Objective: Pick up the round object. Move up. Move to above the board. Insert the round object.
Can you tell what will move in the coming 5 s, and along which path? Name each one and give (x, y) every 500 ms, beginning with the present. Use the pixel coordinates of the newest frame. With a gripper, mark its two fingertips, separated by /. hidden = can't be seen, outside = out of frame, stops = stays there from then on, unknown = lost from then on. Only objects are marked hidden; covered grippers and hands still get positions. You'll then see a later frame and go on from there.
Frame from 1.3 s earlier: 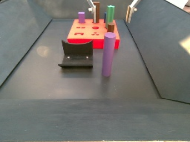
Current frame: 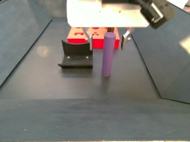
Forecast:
purple cylinder: (108, 55) (106, 54) (107, 53) (108, 47) (107, 33) (106, 17) (108, 5) hidden hidden hidden hidden
gripper: (94, 48)/(120, 48) (101, 47)/(113, 47) (101, 45)/(113, 45) (102, 42)/(115, 42) (102, 25)/(115, 26) outside/(115, 1) outside outside outside outside outside

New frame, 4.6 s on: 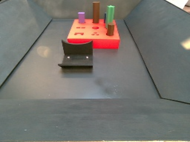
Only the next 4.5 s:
purple cylinder: hidden hidden (91, 1) (91, 1) (95, 6) (95, 12) (95, 13) (95, 13) (96, 13) (95, 16)
gripper: outside outside outside outside outside (91, 3)/(99, 2) (90, 2)/(98, 2) (91, 2)/(99, 2) (91, 3)/(99, 2) (90, 9)/(98, 9)

